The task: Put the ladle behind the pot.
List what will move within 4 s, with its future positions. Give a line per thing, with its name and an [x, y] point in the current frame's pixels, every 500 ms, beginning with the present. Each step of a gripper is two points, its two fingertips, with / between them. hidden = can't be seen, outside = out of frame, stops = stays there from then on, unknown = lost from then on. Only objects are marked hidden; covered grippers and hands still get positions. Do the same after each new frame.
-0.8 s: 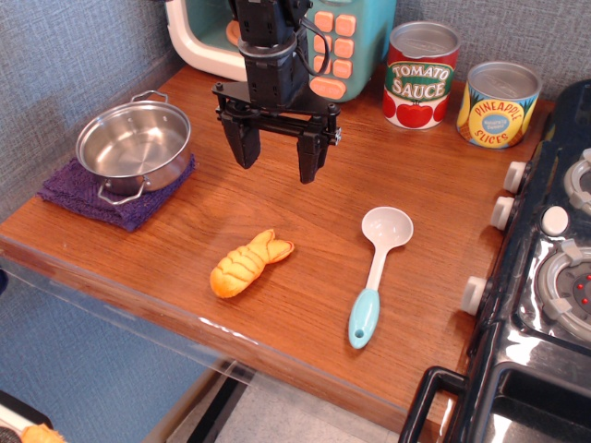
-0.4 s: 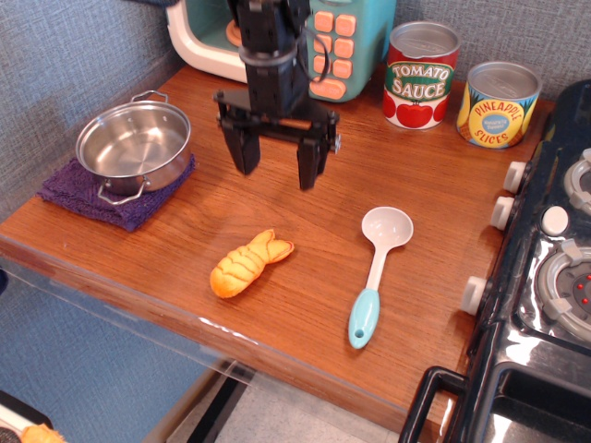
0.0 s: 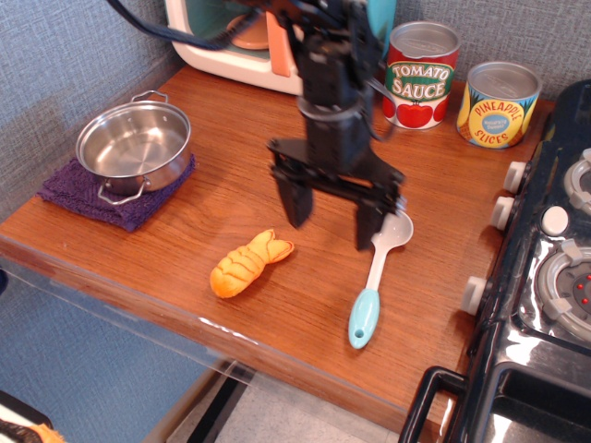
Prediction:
white ladle with light blue handle: [378, 272] [378, 272] [378, 272] [378, 272] [364, 230] [334, 147] [328, 145] [323, 142] [319, 139]
black robot gripper: [297, 225]/[363, 248] [308, 281]/[383, 301] [322, 316]/[394, 332] [340, 318]/[390, 328] [333, 273]/[366, 280] [295, 178]/[320, 187] [286, 168]/[313, 180] [278, 161]/[316, 177] [271, 154]/[318, 174]

